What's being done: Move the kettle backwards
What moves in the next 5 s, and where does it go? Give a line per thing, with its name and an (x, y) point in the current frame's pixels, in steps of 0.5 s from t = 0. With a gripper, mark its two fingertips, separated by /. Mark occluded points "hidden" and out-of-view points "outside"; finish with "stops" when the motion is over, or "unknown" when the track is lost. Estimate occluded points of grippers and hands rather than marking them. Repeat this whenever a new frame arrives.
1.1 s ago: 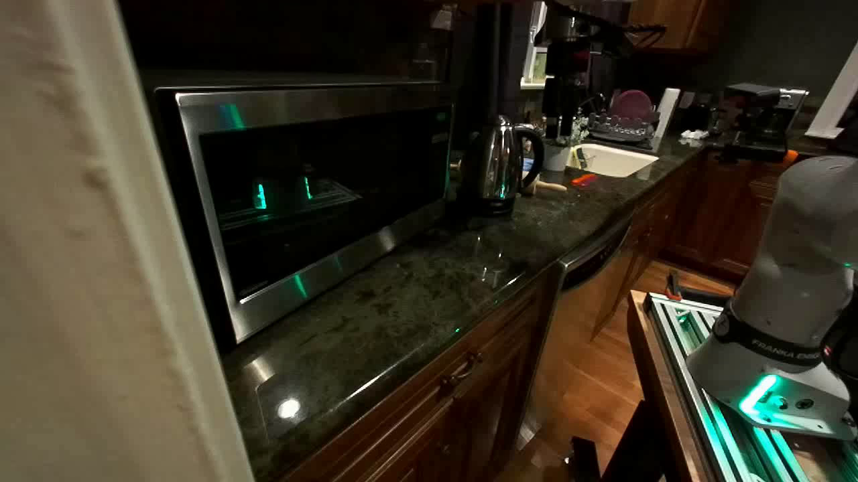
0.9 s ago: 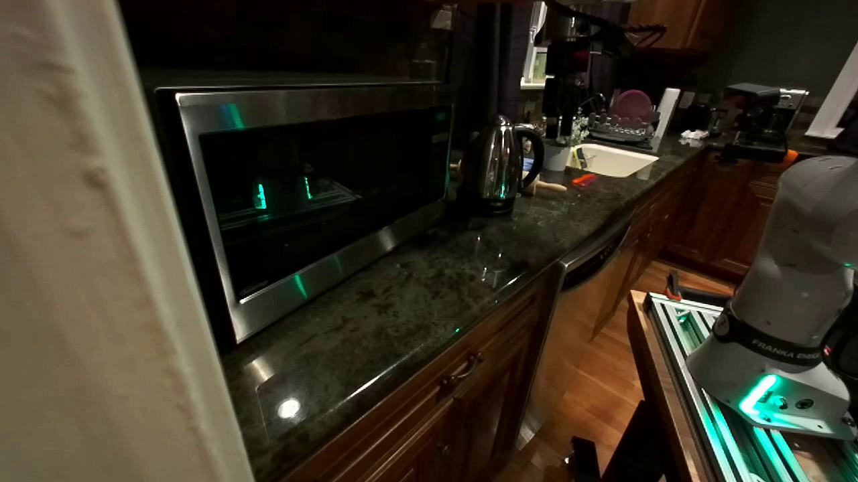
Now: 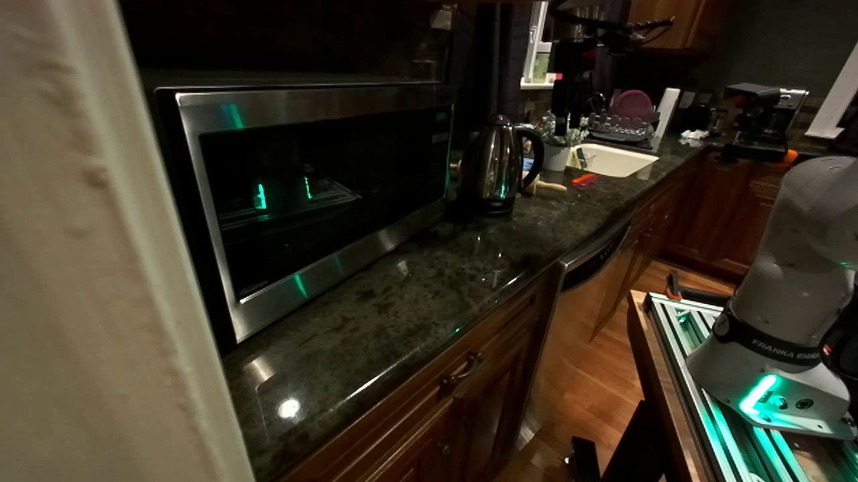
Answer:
stainless steel kettle: (499, 166) (499, 166) (499, 166) (499, 166) (499, 166) (497, 165) (493, 164) (490, 163) (485, 161) (477, 160) (466, 158)
black robot gripper: (559, 135)/(574, 130) (585, 134)/(594, 128) (554, 158)/(563, 153) (533, 179)/(542, 171) (516, 193)/(526, 184) (505, 195)/(516, 187) (495, 195)/(507, 187) (489, 195)/(501, 187) (485, 195)/(496, 187) (477, 195)/(488, 187) (466, 193)/(477, 185)

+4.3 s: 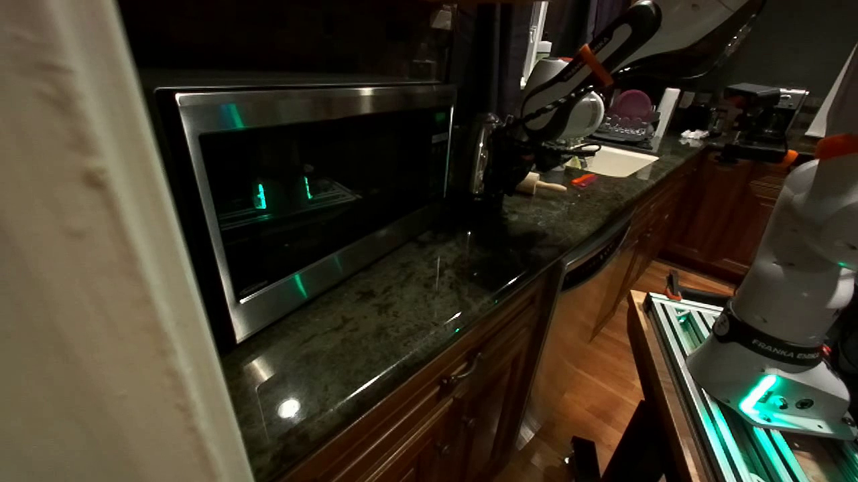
stainless steel kettle: (483, 161) (471, 159) (460, 157) (453, 156) (450, 155) (444, 154) hidden hidden hidden hidden hidden
black robot gripper: (483, 195)/(493, 187) (471, 194)/(482, 186) (460, 192)/(471, 184) (453, 191)/(464, 183) (450, 190)/(460, 182) (443, 187)/(453, 179) (428, 183)/(438, 175) (418, 179)/(429, 173) (420, 179)/(431, 173) (428, 181)/(438, 174) (461, 189)/(472, 180)

